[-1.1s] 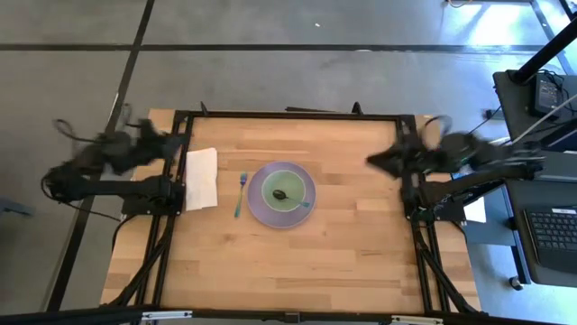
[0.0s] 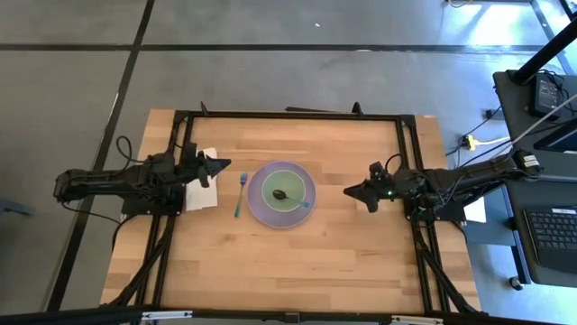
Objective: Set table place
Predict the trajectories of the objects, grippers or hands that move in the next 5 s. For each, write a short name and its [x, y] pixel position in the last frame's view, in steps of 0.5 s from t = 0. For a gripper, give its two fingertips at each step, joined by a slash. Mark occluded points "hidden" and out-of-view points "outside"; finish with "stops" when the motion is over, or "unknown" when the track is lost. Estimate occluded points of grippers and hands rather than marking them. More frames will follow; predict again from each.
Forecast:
robot's left gripper: [231, 161]/[231, 161] [231, 161]/[231, 162] [223, 156]/[222, 157] [217, 159]/[217, 160] [218, 165]/[217, 166] [222, 167]/[221, 169] [229, 172]/[228, 174] stops
robot's right gripper: [344, 192]/[344, 191] [354, 186]/[353, 184] [363, 182]/[362, 180] [368, 184]/[367, 182] stops

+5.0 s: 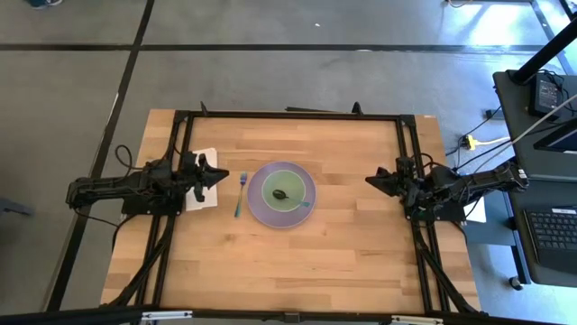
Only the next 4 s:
robot's right gripper: [368, 180]/[366, 179] [361, 187]/[360, 185] [356, 196]/[356, 194] [356, 196]/[356, 194] [362, 191]/[362, 189] stops

